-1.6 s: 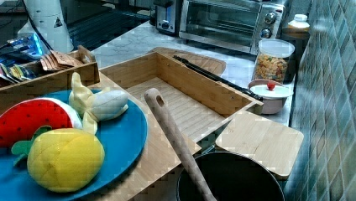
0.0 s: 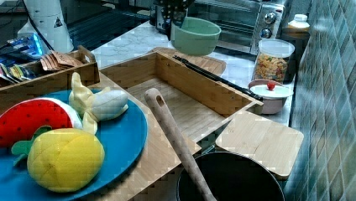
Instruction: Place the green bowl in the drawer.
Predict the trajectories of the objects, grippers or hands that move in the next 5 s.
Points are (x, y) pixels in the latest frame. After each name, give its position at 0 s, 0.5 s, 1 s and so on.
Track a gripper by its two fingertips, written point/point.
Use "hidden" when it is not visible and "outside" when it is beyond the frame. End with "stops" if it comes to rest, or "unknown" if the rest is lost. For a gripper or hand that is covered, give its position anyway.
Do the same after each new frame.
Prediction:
green bowl: (196, 36) (189, 43) (181, 50) (179, 71) (176, 88) (170, 95) (164, 103) stops
robot gripper: (170, 39)/(176, 37) (165, 44)/(171, 42) (160, 48)/(165, 48) (158, 71)/(163, 71) (155, 88)/(160, 88) (151, 95)/(155, 95) (146, 103)/(151, 103) (139, 96)/(159, 102) (135, 93)/(163, 102) stops

